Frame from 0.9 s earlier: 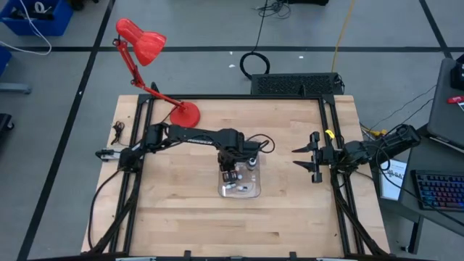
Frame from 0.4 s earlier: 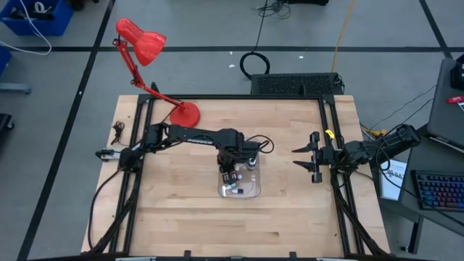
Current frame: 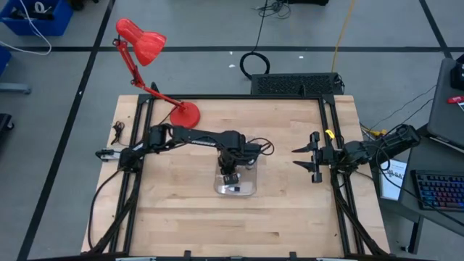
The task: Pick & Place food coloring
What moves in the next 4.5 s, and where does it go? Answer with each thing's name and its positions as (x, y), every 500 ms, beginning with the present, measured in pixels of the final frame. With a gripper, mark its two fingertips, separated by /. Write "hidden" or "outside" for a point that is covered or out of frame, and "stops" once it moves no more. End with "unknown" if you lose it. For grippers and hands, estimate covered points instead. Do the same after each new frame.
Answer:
robot's left gripper: (223, 171)/(224, 174) (224, 168)/(226, 177) (237, 160)/(237, 174) (204, 152)/(205, 165) (187, 148)/(188, 160) (181, 145)/(182, 158) stops

